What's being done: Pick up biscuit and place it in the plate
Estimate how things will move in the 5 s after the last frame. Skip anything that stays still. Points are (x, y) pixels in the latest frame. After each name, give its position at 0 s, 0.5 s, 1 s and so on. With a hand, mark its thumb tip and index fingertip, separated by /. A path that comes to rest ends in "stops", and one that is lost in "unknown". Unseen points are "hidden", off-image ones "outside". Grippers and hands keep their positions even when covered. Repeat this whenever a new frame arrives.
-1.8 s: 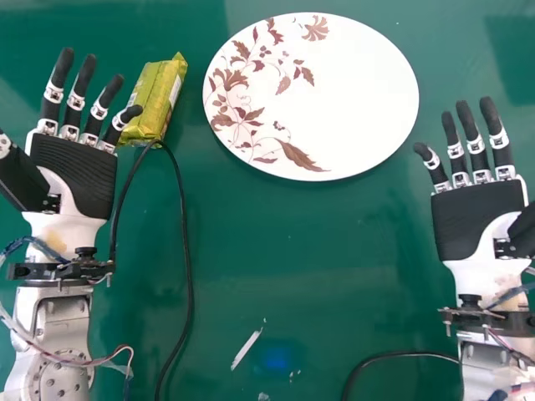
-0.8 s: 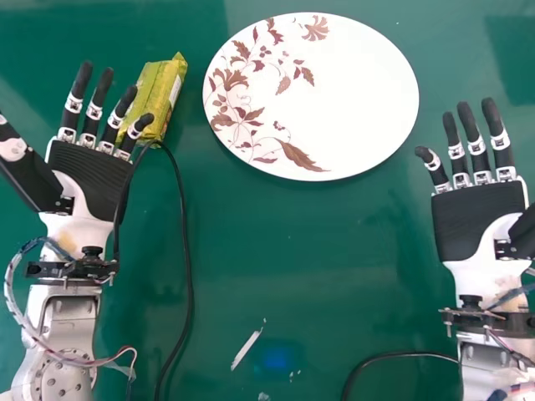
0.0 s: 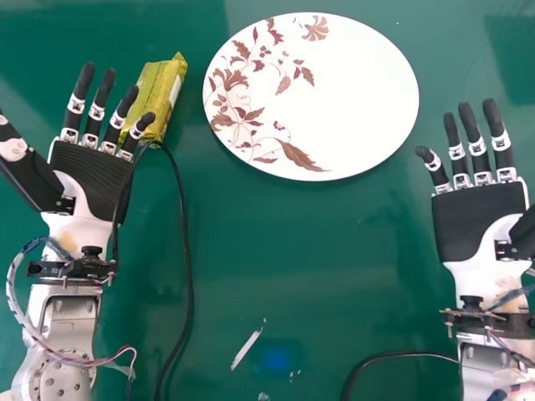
left robot hand: (0, 102)/(89, 65) (0, 104)/(76, 48) (0, 106)/(63, 32) (0, 109)/(49, 15) (38, 82)/(66, 6) (129, 96)/(92, 1) (157, 88)/(88, 0) (163, 79)/(83, 0) (170, 77)/(98, 1) (177, 75)/(119, 3) (180, 83)/(127, 19)

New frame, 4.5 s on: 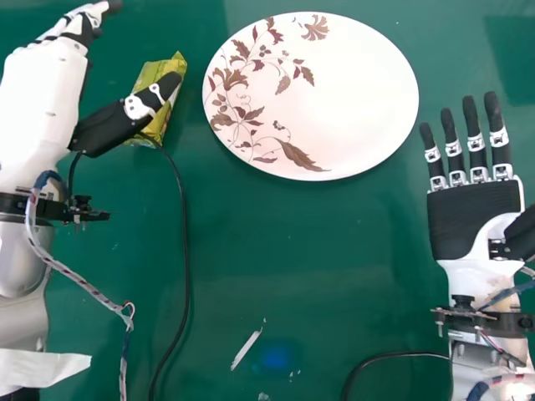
left robot hand: (177, 75)/(119, 3) (180, 83)/(127, 19) (182, 90)/(135, 35) (184, 97)/(139, 47) (186, 103)/(142, 56) (187, 109)/(144, 66) (180, 105)/(133, 70) (177, 101)/(127, 72) (180, 97)/(128, 69) (182, 103)/(132, 73) (184, 115)/(137, 80)
right robot hand: (533, 207)/(491, 94) (533, 206)/(490, 94) (533, 205)/(489, 94) (533, 205)/(489, 95) (533, 206)/(490, 95) (533, 207)/(492, 95) (533, 212)/(497, 93) (533, 216)/(501, 92) stops

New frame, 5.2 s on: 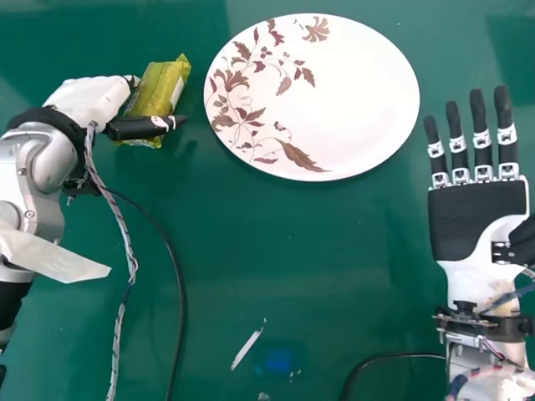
yellow-green biscuit packet: (155, 102) (155, 103) (150, 100) (148, 99) (147, 98) (144, 99) (143, 96) (145, 87) (150, 71) (156, 59) (166, 42)
left robot hand: (185, 119)/(140, 83) (186, 121)/(145, 80) (169, 104)/(137, 85) (167, 101)/(135, 84) (167, 99)/(135, 83) (163, 101)/(130, 85) (161, 97)/(127, 83) (160, 90)/(125, 76) (163, 73)/(125, 57) (169, 61)/(129, 44) (180, 39)/(137, 19)
right robot hand: (533, 216)/(501, 89) (533, 221)/(509, 89) (533, 234)/(533, 89) (533, 234)/(533, 86) (533, 232)/(533, 84) (533, 218)/(522, 83) (533, 208)/(508, 83) stops

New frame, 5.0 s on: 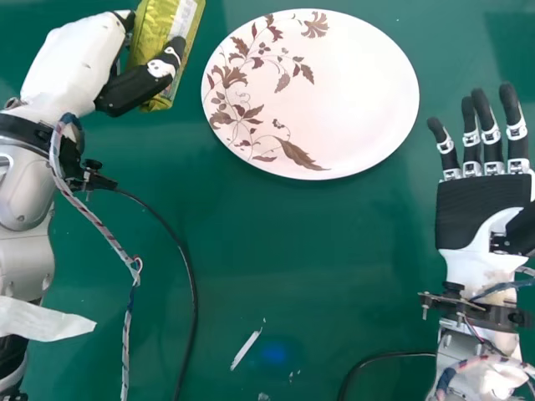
yellow-green biscuit packet: (166, 42) (181, 30) (204, 22) (233, 21) (260, 27) (285, 34) (297, 46) (304, 56) (300, 83) (297, 98) (302, 99)
left robot hand: (180, 39)/(137, 19) (197, 26)/(152, 5) (221, 17)/(175, 1) (249, 13)/(203, 0) (278, 19)/(231, 0) (302, 29)/(257, 3) (309, 49)/(272, 15) (314, 62)/(281, 25) (311, 90)/(283, 57) (310, 105)/(285, 71) (315, 106)/(292, 72)
right robot hand: (533, 205)/(506, 85) (533, 205)/(505, 87) (533, 205)/(505, 87) (533, 206)/(507, 87) (533, 210)/(511, 88) (533, 213)/(515, 87) (533, 214)/(516, 82) (533, 215)/(518, 80) (533, 211)/(510, 82) (533, 209)/(504, 85) (533, 210)/(504, 87)

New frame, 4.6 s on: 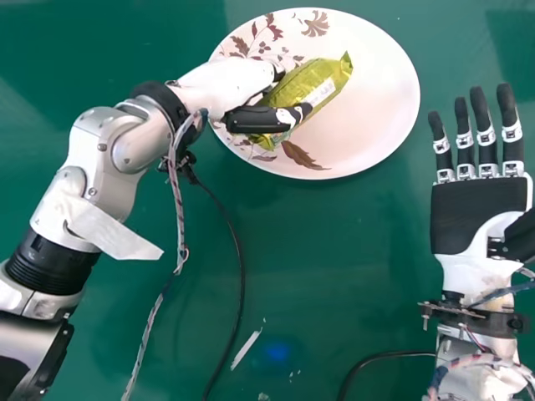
yellow-green biscuit packet: (297, 100) (304, 99) (311, 97) (313, 97) (311, 101) stops
left robot hand: (310, 107)/(285, 74) (317, 106)/(294, 72) (323, 104)/(302, 71) (328, 106)/(307, 70) (331, 122)/(312, 71) (327, 123)/(307, 58) (319, 114)/(295, 38) (310, 105)/(282, 18) (307, 75)/(270, 9) (305, 40)/(257, 1) (268, 8)/(203, 0)
right robot hand: (533, 209)/(503, 85) (533, 211)/(504, 87) (533, 212)/(505, 89) (533, 216)/(506, 89) (533, 220)/(503, 92) (533, 221)/(500, 93) (533, 221)/(498, 91) (533, 221)/(495, 89) (533, 220)/(493, 96) (533, 218)/(491, 104) (533, 217)/(490, 107)

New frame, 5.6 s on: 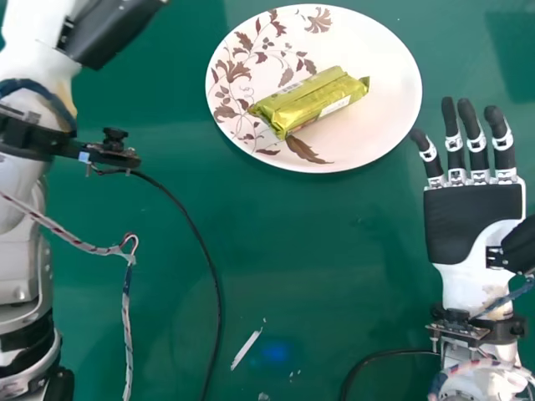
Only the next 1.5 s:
left robot hand: (198, 0)/(117, 0) (130, 0)/(71, 0) (71, 0)/(54, 0) (65, 0)/(88, 0)
right robot hand: (533, 217)/(492, 109) (533, 217)/(494, 103) (533, 217)/(498, 98) (533, 213)/(497, 93)

